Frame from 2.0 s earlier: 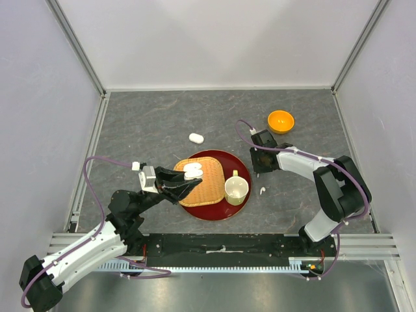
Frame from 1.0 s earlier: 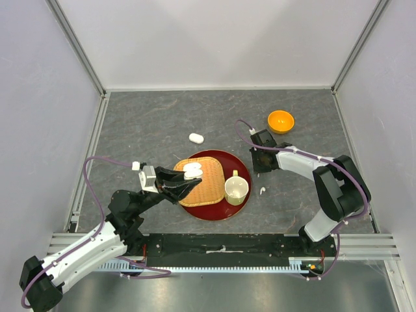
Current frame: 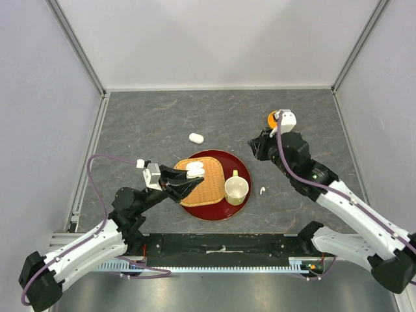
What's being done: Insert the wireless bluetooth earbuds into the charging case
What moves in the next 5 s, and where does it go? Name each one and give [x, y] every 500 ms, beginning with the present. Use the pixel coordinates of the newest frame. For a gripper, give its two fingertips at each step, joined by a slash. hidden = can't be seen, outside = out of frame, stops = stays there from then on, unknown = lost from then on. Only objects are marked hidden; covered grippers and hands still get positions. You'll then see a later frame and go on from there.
white earbud: [249, 143] [239, 142] [212, 161] [203, 162] [198, 163] [197, 164] stops
robot's right gripper: [251, 140]/[254, 140] [237, 142]/[240, 141] [210, 162]/[213, 160] [203, 161]/[206, 159] [201, 161]/[204, 159] [199, 161]/[202, 160] [198, 163]/[201, 161] [197, 165]/[200, 163] stops

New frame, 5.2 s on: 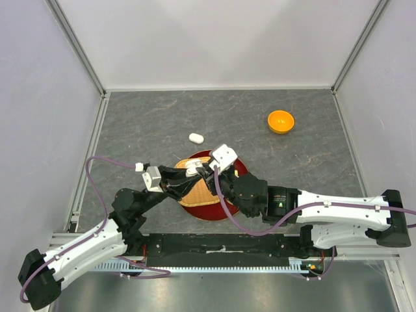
white charging case: [194, 168] [193, 167] [192, 167] [191, 167] [189, 168] [188, 168] [187, 168] [186, 167] stops
white earbud: [197, 168] [197, 169] [196, 169] [195, 169] [193, 170] [192, 170] [191, 170] [190, 169] stops
robot's left gripper: [199, 169]/[202, 174] [199, 169]/[202, 174] [198, 168]/[201, 173] [197, 168]/[200, 173] [196, 169]/[198, 174] [195, 170]/[197, 175] [194, 169]/[197, 174] [193, 168]/[196, 173] stops
robot's right gripper: [198, 167]/[201, 165] [191, 172]/[206, 160] [213, 145]/[237, 135] [252, 127]/[276, 132] [265, 137]/[285, 148] [267, 154]/[283, 166] [269, 175]/[282, 186] [263, 180]/[275, 189] [261, 184]/[271, 192] stops

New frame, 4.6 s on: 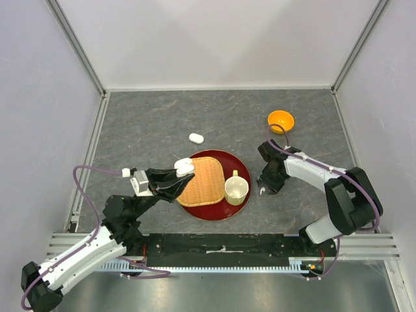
white earbud: [263, 190] [263, 190] [263, 190] [263, 190] [263, 190] [262, 189] [265, 172] [264, 150] [245, 145] [218, 157] [202, 166]
robot's right gripper: [261, 186]/[269, 192] [261, 187]/[268, 192] [262, 187]/[268, 192] [262, 187]/[267, 192] [262, 188]/[266, 191] [263, 188]/[266, 190] [265, 176]/[267, 177] [272, 143]/[273, 144] [251, 137]/[252, 137] [218, 152]/[220, 151] [202, 162]/[204, 162]

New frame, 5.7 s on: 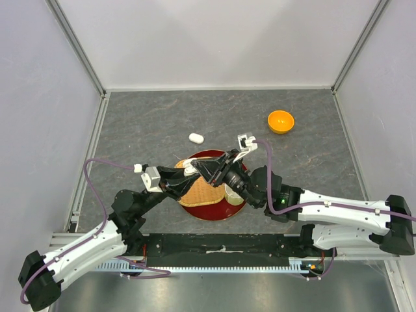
robot's right gripper: [193, 161]/[195, 160] [189, 166]/[191, 165] [187, 165]/[190, 164] [188, 166]/[191, 165] [189, 167]/[192, 166] [189, 167]/[193, 166] [186, 168]/[194, 165] [184, 165]/[196, 160] [203, 150]/[225, 146] [219, 126]/[241, 127] [205, 142]/[224, 141]

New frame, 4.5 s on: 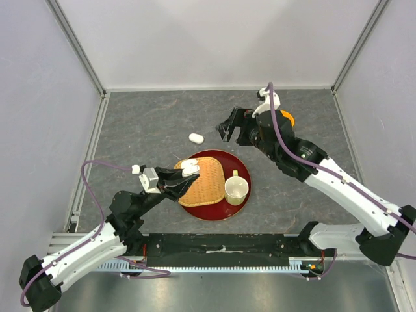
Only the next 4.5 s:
white charging case: [190, 168] [192, 168] [197, 169] [198, 171] [183, 147] [179, 137] [182, 138] [184, 141] [184, 144] [184, 144]
robot's left gripper: [196, 169]/[199, 173] [198, 171]/[201, 175] [203, 172]/[205, 177] [203, 171]/[206, 176] [187, 149]/[191, 150] [178, 142]/[182, 142] [184, 145]/[187, 143] [186, 146]/[189, 144] [183, 149]/[191, 144] [165, 147]/[180, 140]
robot's right gripper: [218, 127]/[239, 128] [204, 142]/[223, 141] [195, 154]/[212, 152] [203, 163]/[220, 160] [218, 156]/[237, 155] [224, 160]/[243, 159] [227, 162]/[247, 162] [226, 163]/[246, 163] [226, 163]/[246, 163] [231, 161]/[251, 161]

